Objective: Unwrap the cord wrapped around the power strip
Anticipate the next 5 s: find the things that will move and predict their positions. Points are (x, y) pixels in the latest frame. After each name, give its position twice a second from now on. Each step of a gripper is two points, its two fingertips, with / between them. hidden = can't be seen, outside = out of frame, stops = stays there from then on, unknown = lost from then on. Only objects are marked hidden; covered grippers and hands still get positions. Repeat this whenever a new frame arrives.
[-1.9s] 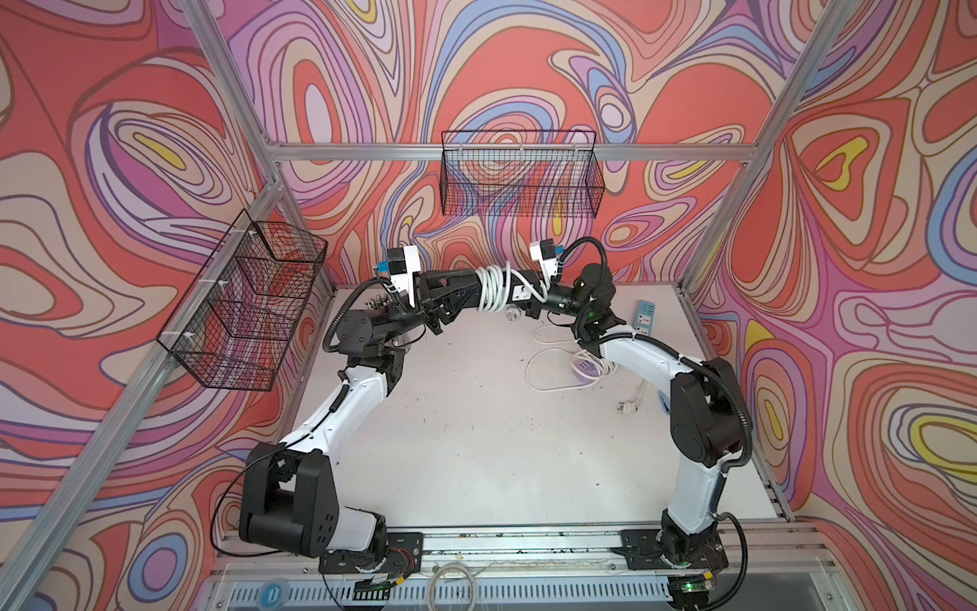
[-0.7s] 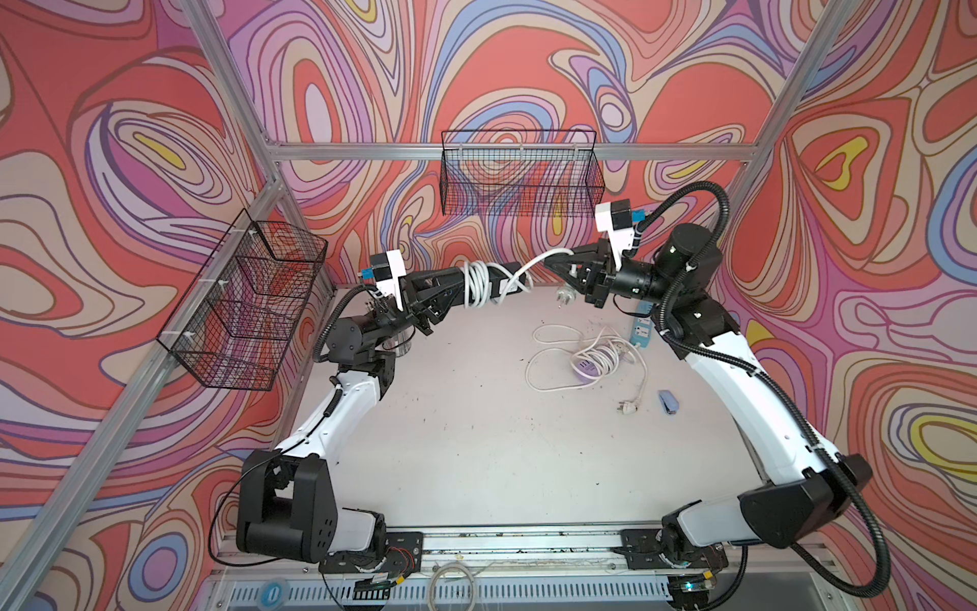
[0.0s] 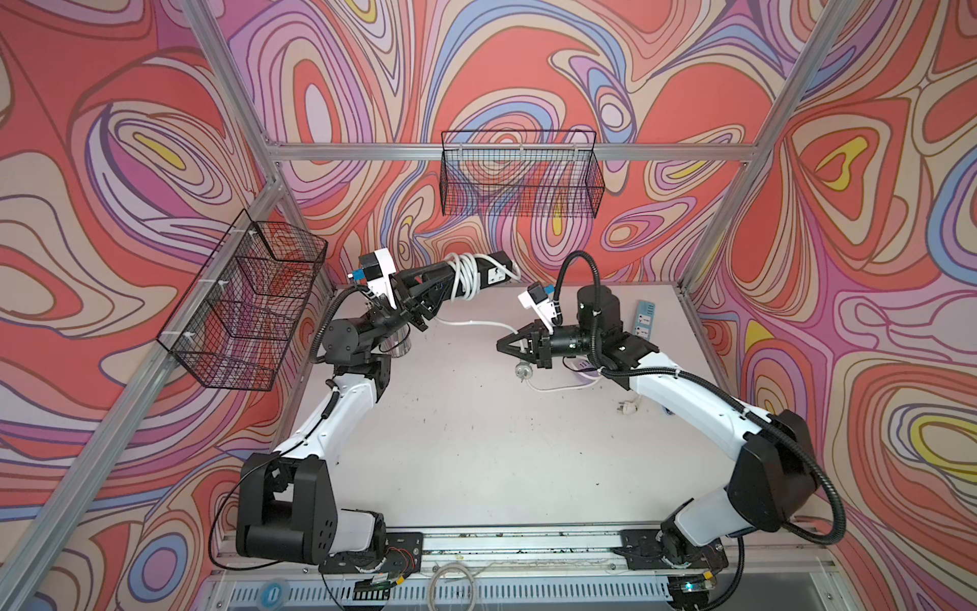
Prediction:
black power strip: (459, 276) (460, 276) (461, 276) (468, 275) (475, 274) (478, 276) (479, 276) (481, 278) (478, 282) stops
white power strip cord: (472, 286) (471, 283) (468, 281) (478, 281) (485, 280) (488, 281) (490, 283) (497, 276) (506, 279) (508, 290) (499, 296)
robot's left gripper: (447, 265)/(453, 275) (446, 265)/(452, 275) (446, 265)/(453, 275) (454, 263)/(459, 273) (464, 261)/(469, 272) (465, 261)/(470, 271) (467, 262)/(472, 272) (468, 263)/(473, 273) (469, 268)/(474, 278) (465, 273)/(472, 283) (460, 269)/(467, 279)
robot's right gripper: (498, 346)/(499, 345) (488, 358)/(491, 355) (495, 349)/(506, 332) (497, 345)/(509, 324) (477, 313)/(483, 292) (470, 314)/(472, 292) (469, 303)/(469, 302) (512, 263)/(512, 263) (541, 225)/(541, 225) (554, 293)/(554, 293) (528, 351)/(529, 351)

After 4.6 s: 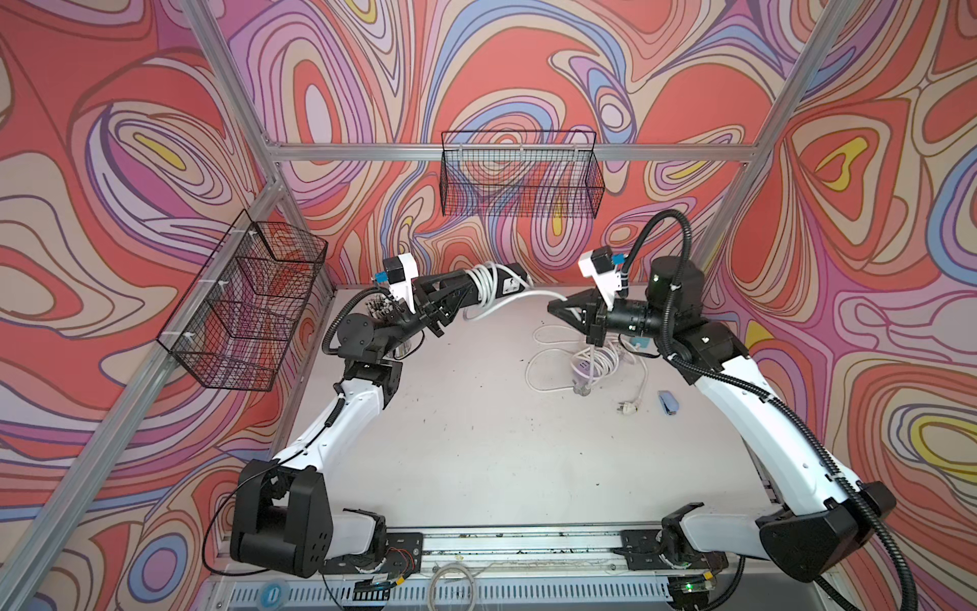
black power strip: (476, 286) (474, 282) (478, 276) (489, 245) (505, 226) (513, 231) (508, 255) (503, 279) (492, 290) (484, 260) (481, 261)
white power strip cord: (507, 293) (498, 297) (499, 293) (508, 268) (531, 249) (534, 254) (534, 271) (534, 289) (530, 294) (517, 282) (516, 281)
robot's left gripper: (464, 273)/(471, 283) (460, 269)/(466, 279) (463, 266)/(468, 278) (475, 222)/(479, 235) (495, 207)/(499, 220) (505, 212)/(508, 225) (508, 217)/(511, 230) (504, 253)/(507, 266) (481, 284)/(486, 294) (476, 246)/(485, 255) (474, 222)/(481, 232)
robot's right gripper: (548, 307)/(548, 307) (525, 350)/(526, 349) (515, 353)/(527, 340) (528, 328)/(545, 302) (513, 290)/(523, 267) (514, 272)/(524, 246) (503, 265)/(506, 256) (514, 254)/(514, 253) (554, 228)/(555, 228) (552, 300)/(552, 300) (528, 336)/(529, 336)

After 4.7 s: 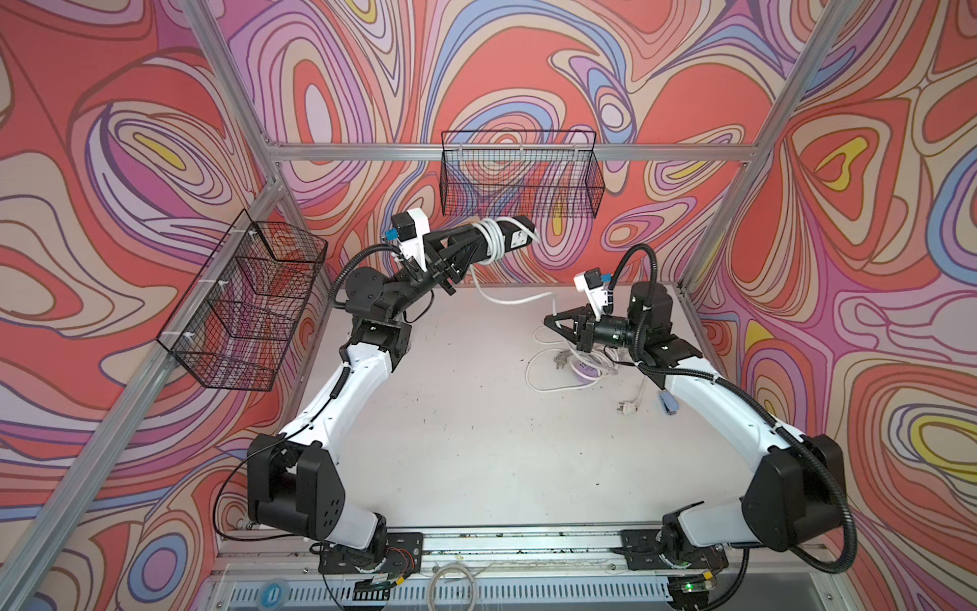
black power strip: (482, 240) (480, 275) (478, 311) (472, 323) (449, 245) (420, 207) (426, 210) (457, 221) (489, 232) (509, 243) (508, 260)
white power strip cord: (510, 275) (520, 285) (531, 295) (533, 297) (503, 272) (473, 263) (472, 274) (491, 292) (510, 309) (524, 316) (525, 325)
robot's left gripper: (473, 227)/(481, 237) (485, 234)/(490, 245) (473, 315)/(479, 326) (464, 315)/(472, 322) (446, 233)/(457, 240) (411, 195)/(425, 203) (397, 188)/(409, 196) (428, 204)/(437, 211) (479, 215)/(482, 224) (506, 223)/(507, 232) (506, 227)/(507, 237)
robot's right gripper: (545, 321)/(545, 321) (523, 327)/(524, 327) (552, 245)/(552, 244) (590, 227)/(591, 227) (572, 298)/(572, 298) (534, 346)/(534, 346) (522, 356)/(525, 356) (526, 321)/(543, 310) (511, 313)/(522, 282) (494, 302)/(508, 273) (495, 284)/(495, 284)

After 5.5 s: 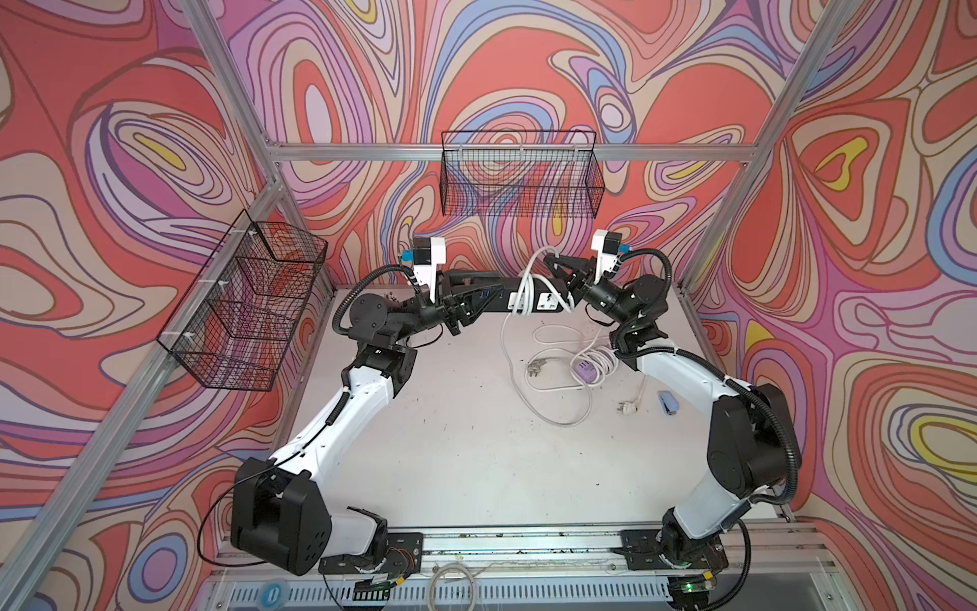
black power strip: (502, 295) (501, 304) (493, 273) (498, 254) (490, 304) (476, 316) (453, 265) (445, 225) (452, 214) (471, 230) (500, 252)
white power strip cord: (534, 339) (539, 335) (527, 341) (525, 350) (540, 331) (551, 319) (537, 324) (519, 340) (515, 349) (514, 360) (522, 371)
robot's left gripper: (500, 276)/(503, 286) (492, 287)/(499, 298) (484, 259)/(493, 268) (487, 238)/(495, 249) (483, 291)/(489, 301) (470, 308)/(479, 315) (438, 254)/(450, 259) (427, 209)/(440, 216) (437, 197)/(448, 206) (448, 208)/(458, 217) (495, 237)/(502, 247)
robot's right gripper: (545, 257)/(545, 257) (562, 250)/(562, 249) (546, 307)/(546, 307) (518, 329)/(519, 328) (535, 267)/(535, 267) (593, 211)/(594, 211) (579, 274)/(579, 274) (548, 331)/(548, 330) (527, 360)/(527, 360) (529, 328)/(549, 314) (531, 297)/(546, 276)

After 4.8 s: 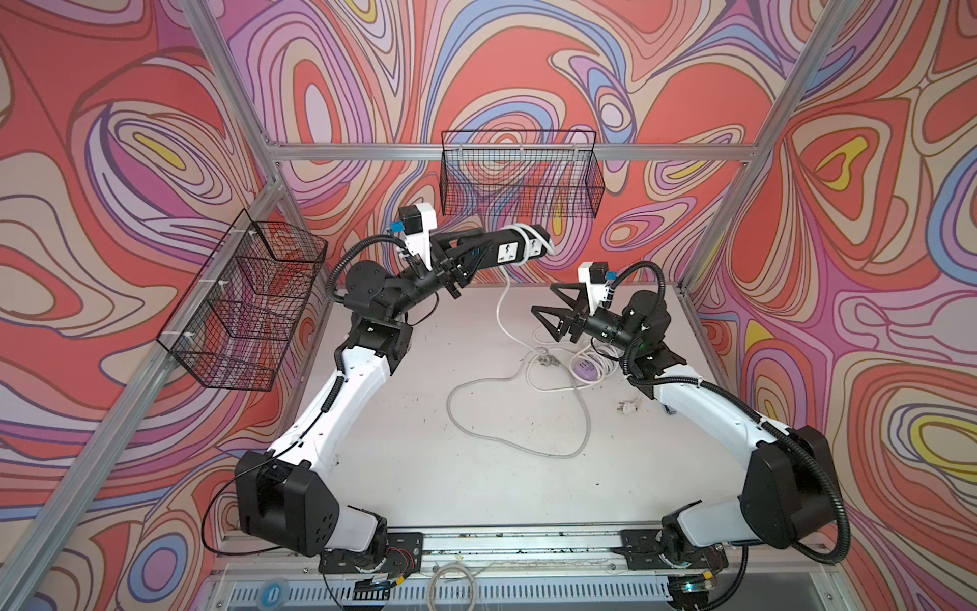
black power strip: (493, 249) (511, 257) (509, 275) (505, 294) (502, 289) (500, 262) (495, 286) (487, 326) (470, 302) (453, 225) (456, 215)
white power strip cord: (519, 370) (527, 374) (530, 377) (536, 373) (540, 368) (536, 373) (534, 373) (543, 361) (554, 360) (531, 370) (523, 376)
robot's left gripper: (483, 231)/(491, 240) (502, 238)/(508, 248) (507, 245)/(512, 256) (496, 284)/(502, 295) (491, 278)/(500, 288) (486, 237)/(496, 246) (486, 271)/(494, 280) (479, 317)/(488, 325) (460, 288)/(471, 294) (439, 214)/(453, 219) (442, 188)/(455, 195)
robot's right gripper: (533, 308)/(550, 288) (517, 299)/(528, 278) (516, 281)/(516, 281) (545, 231)/(546, 231) (573, 254)/(573, 253) (524, 331)/(524, 331) (504, 308)/(504, 308) (549, 221)/(549, 220) (583, 253)/(583, 253) (528, 324)/(528, 324) (467, 371)/(467, 371)

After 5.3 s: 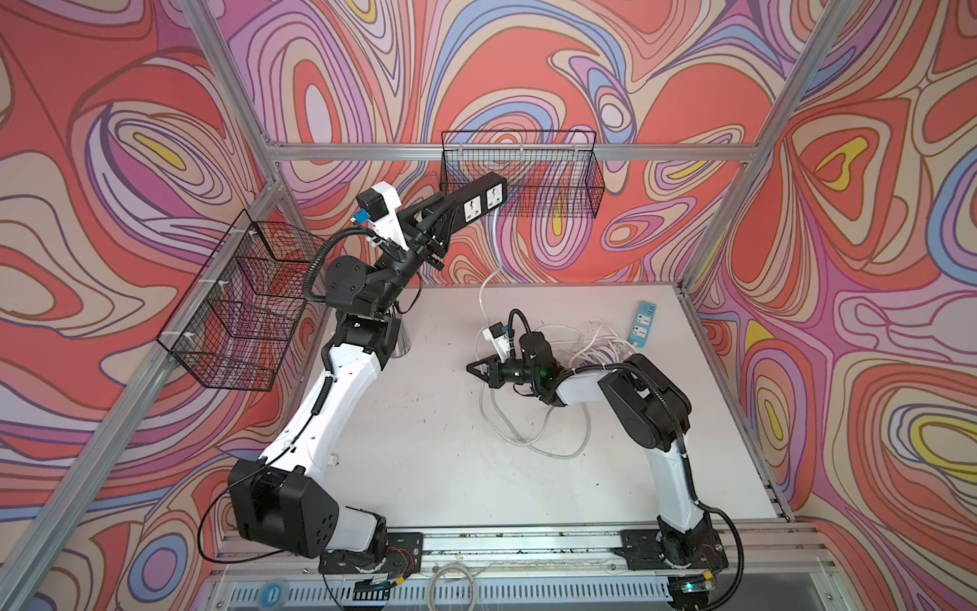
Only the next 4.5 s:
black power strip: (458, 209) (462, 230) (478, 265) (486, 293) (492, 295) (493, 293) (501, 291) (571, 284) (660, 288) (690, 328)
white power strip cord: (518, 380) (519, 390) (519, 395) (519, 400) (519, 402) (519, 402) (520, 402) (527, 401) (535, 401) (539, 402)
robot's left gripper: (444, 195)/(456, 202) (446, 216)/(458, 223) (468, 249)/(476, 256) (477, 275)/(484, 284) (478, 276)/(485, 286) (478, 275)/(485, 284) (449, 259)/(476, 283) (417, 252)/(455, 269) (413, 251)/(452, 268) (408, 250)/(447, 266)
robot's right gripper: (467, 368)/(468, 367) (496, 333)/(513, 317) (532, 323)/(559, 292) (504, 326)/(528, 283) (488, 317)/(507, 278) (490, 304)/(502, 280) (494, 304)/(505, 283) (556, 289)/(573, 278) (654, 299)/(674, 302) (671, 341)/(688, 349)

